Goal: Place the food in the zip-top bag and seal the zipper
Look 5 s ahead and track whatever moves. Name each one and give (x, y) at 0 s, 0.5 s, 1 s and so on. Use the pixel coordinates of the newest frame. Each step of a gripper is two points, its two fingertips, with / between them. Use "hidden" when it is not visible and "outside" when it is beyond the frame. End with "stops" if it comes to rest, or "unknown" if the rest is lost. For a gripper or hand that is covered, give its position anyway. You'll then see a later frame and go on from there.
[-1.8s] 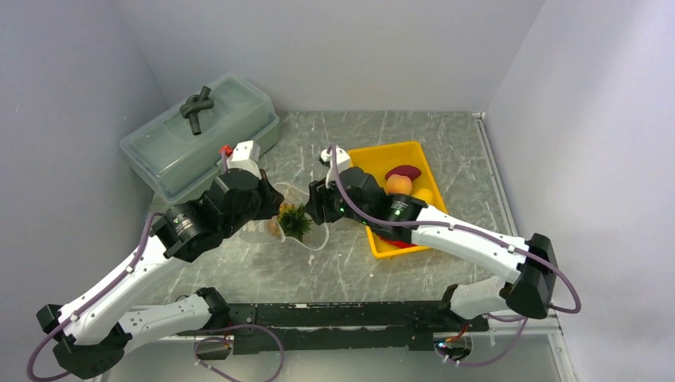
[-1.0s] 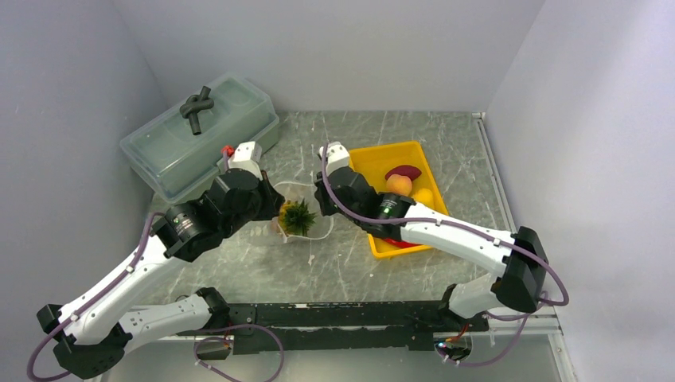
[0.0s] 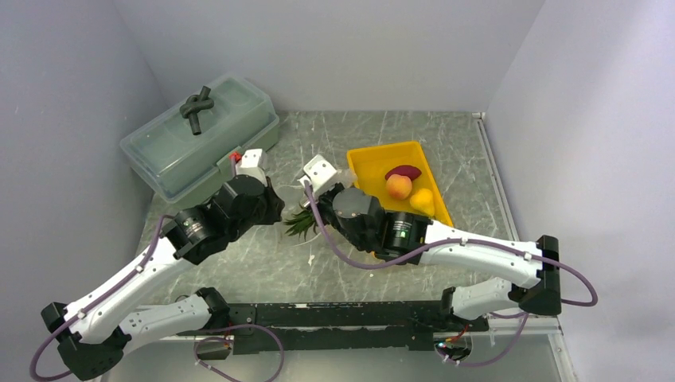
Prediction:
clear zip-top bag: (316, 206) (312, 210) (308, 214) (304, 215) (303, 213) (303, 215) (302, 217) (300, 221) (301, 222) (303, 218) (303, 212)
robot's left gripper: (282, 202)/(283, 202) (282, 203)/(282, 203) (275, 209)/(275, 209) (277, 210)/(277, 210) (281, 213)/(281, 213) (283, 213)/(283, 213) (282, 213)/(282, 213) (282, 213)/(282, 213) (281, 213)/(281, 213) (274, 212)/(274, 212) (260, 207)/(260, 207)
robot's right gripper: (310, 187)/(311, 187) (304, 186)/(305, 186) (304, 200)/(308, 197) (312, 186)/(332, 173) (330, 144)/(354, 139) (321, 162)/(346, 162) (314, 180)/(337, 181) (314, 191)/(329, 193) (321, 198)/(321, 198) (325, 161)/(325, 161) (338, 141)/(338, 141)

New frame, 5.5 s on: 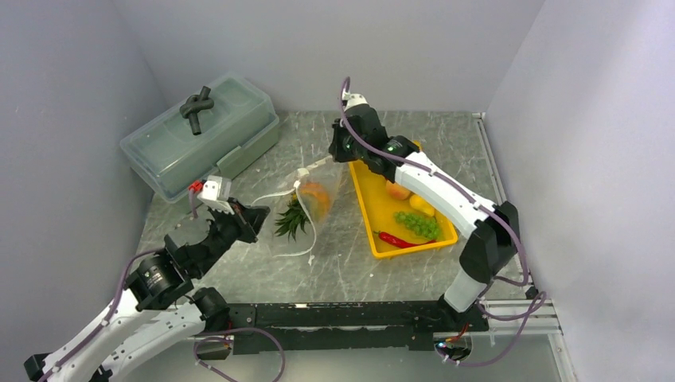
toy pineapple: (304, 207) (293, 218) (299, 214) stops
orange peach: (399, 186) (399, 186) (399, 186) (399, 186) (399, 186) (399, 186) (399, 186) (399, 186) (399, 186) (399, 183) (396, 170)
robot's left gripper: (268, 207)/(268, 207) (274, 207)/(274, 207) (287, 207)/(287, 207) (292, 199)/(292, 199) stops
robot's right gripper: (332, 150)/(332, 149) (316, 169)/(316, 169) (316, 166)/(321, 167) (321, 152)/(340, 152) (360, 146)/(389, 146) (374, 171)/(406, 171) (381, 173)/(412, 175) (382, 181)/(411, 184) (386, 187)/(414, 190) (390, 186)/(412, 189) (391, 168)/(414, 172)

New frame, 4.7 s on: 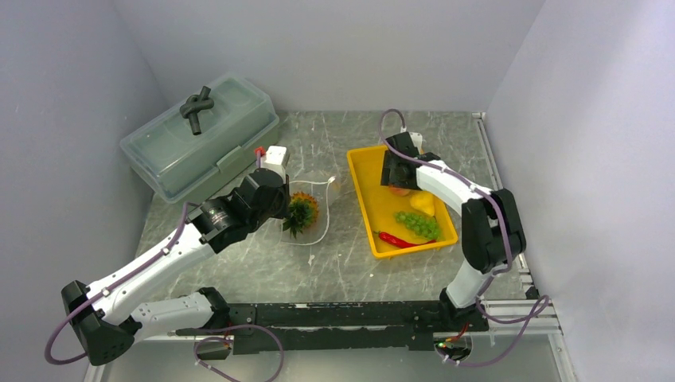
orange peach: (400, 183) (393, 163) (360, 174) (327, 185) (308, 198) (304, 201) (304, 196) (305, 195) (305, 198) (310, 199) (313, 201)
robot's right gripper: (390, 182)/(412, 185) (385, 166)/(409, 168) (352, 183)/(371, 173) (324, 199)/(340, 181) (305, 214)/(322, 194) (304, 212)/(324, 195) (302, 197)/(325, 183) (301, 193)/(328, 179) (299, 192)/(328, 178) (315, 185)/(345, 170) (354, 183)/(387, 174)

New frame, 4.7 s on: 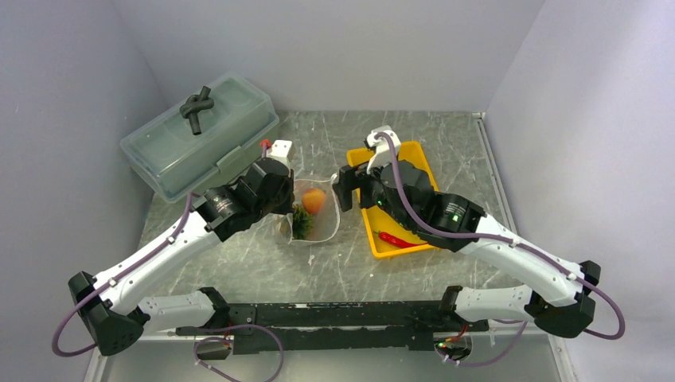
yellow toy fruit: hidden hidden hidden (422, 202) (422, 202) (421, 201) (416, 197) (397, 181) (379, 165) (358, 168) (328, 187)
robot's right gripper: (334, 184)/(365, 171) (374, 188)/(406, 182) (394, 196)/(424, 195) (404, 196)/(432, 199) (407, 197)/(435, 201) (408, 198)/(433, 202) (406, 195)/(426, 199) (400, 174)/(421, 178) (374, 169)/(394, 167) (353, 177)/(367, 167) (325, 204)/(331, 188)

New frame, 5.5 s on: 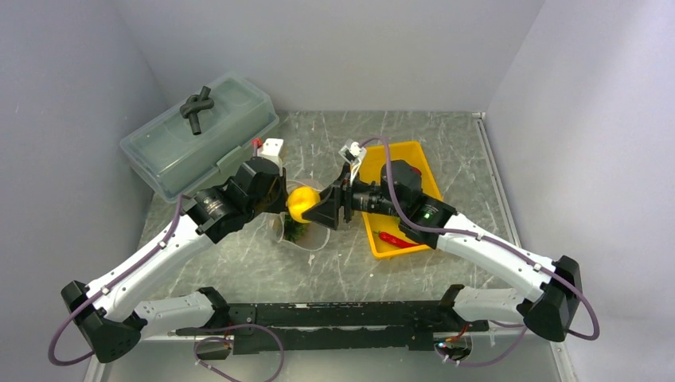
robot's right gripper: (303, 213)/(313, 199) (304, 214)/(319, 204) (302, 197)/(321, 190) (297, 194)/(321, 187) (305, 186)/(329, 179) (341, 178)/(368, 170) (370, 184)/(401, 180) (390, 178)/(422, 181) (392, 169)/(420, 182) (395, 159)/(417, 178) (400, 162)/(419, 181)

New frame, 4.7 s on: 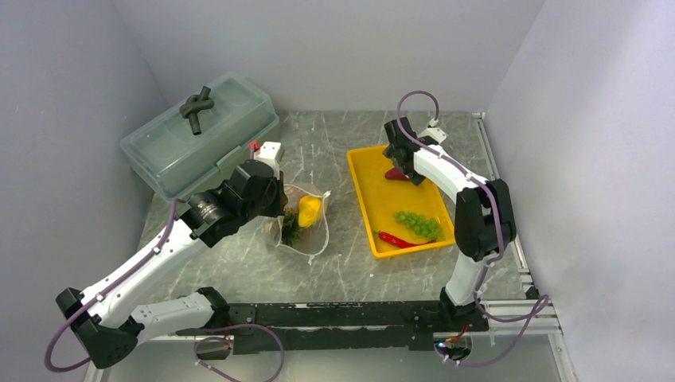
purple sweet potato: (403, 173) (403, 173) (402, 173) (400, 172) (399, 168) (399, 163) (394, 161) (372, 168) (352, 177) (331, 194) (314, 207)
robot's right gripper: (397, 157)/(417, 177) (402, 162)/(420, 182) (399, 165)/(413, 181) (398, 165)/(410, 179) (400, 159)/(413, 173) (401, 156)/(417, 169) (391, 153)/(409, 162) (366, 164)/(385, 163) (345, 178)/(361, 165) (321, 202)/(334, 180) (308, 217)/(318, 194)

